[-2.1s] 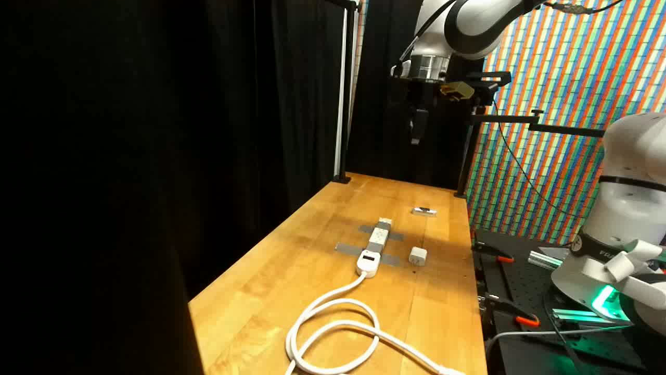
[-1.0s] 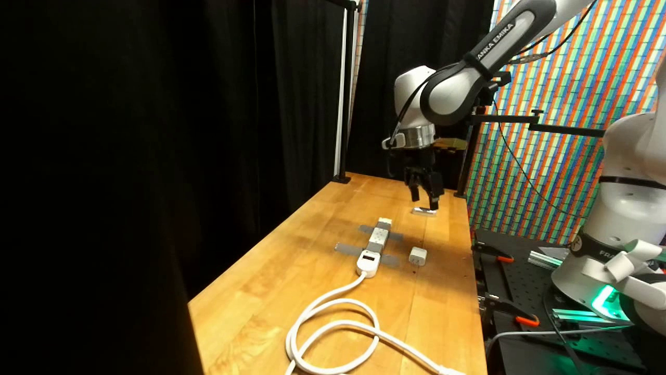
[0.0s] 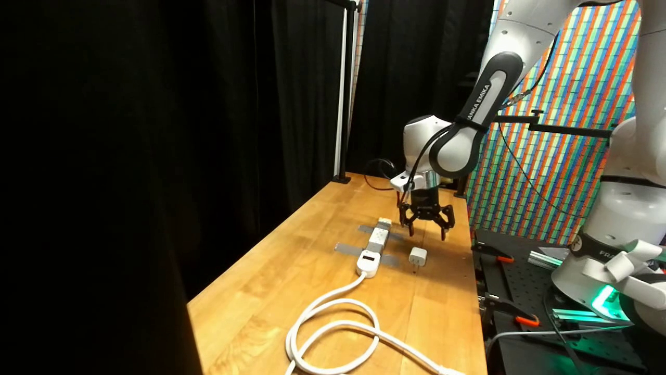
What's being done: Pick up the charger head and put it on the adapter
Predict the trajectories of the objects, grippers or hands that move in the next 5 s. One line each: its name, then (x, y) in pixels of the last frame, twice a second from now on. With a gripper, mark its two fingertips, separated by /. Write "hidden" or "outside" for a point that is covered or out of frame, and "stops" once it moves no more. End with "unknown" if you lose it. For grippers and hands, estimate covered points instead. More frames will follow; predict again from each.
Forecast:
white charger head: (418, 256) (418, 256) (418, 257) (414, 250) (408, 229) (402, 209) (397, 200) (391, 209) (388, 213) (387, 216) (386, 218)
gripper: (413, 236)/(442, 239) (404, 252)/(434, 251) (403, 258)/(424, 255) (405, 256)/(421, 254) (403, 231)/(417, 232) (397, 202)/(409, 205) (395, 194)/(405, 198) (388, 206)/(398, 211) (385, 207)/(395, 212) stops

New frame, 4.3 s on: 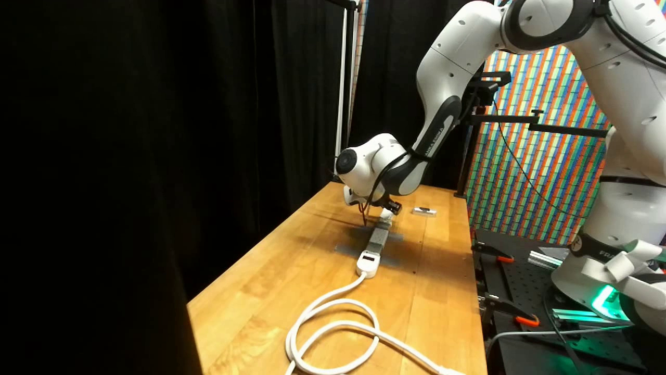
white charger head: (387, 215) (387, 218) (386, 220) (390, 208) (391, 207) (373, 223) (374, 225) (376, 226) stops
gripper: (385, 207)/(396, 212) (384, 208)/(395, 212) (382, 215)/(395, 219) (384, 205)/(396, 210) (385, 203)/(397, 206) (367, 218)/(379, 222) (369, 221)/(382, 224) (372, 221)/(385, 225) stops

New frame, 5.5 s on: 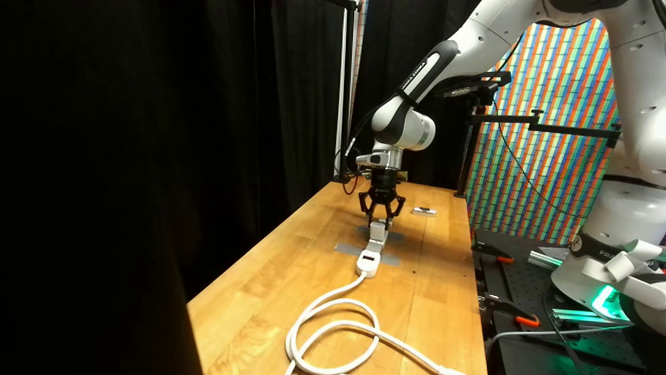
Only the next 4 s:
gripper: (372, 228)/(386, 230) (373, 230)/(395, 232) (366, 213)/(391, 219) (371, 212)/(382, 215) (384, 219)/(386, 220) (384, 225)/(386, 225) stops

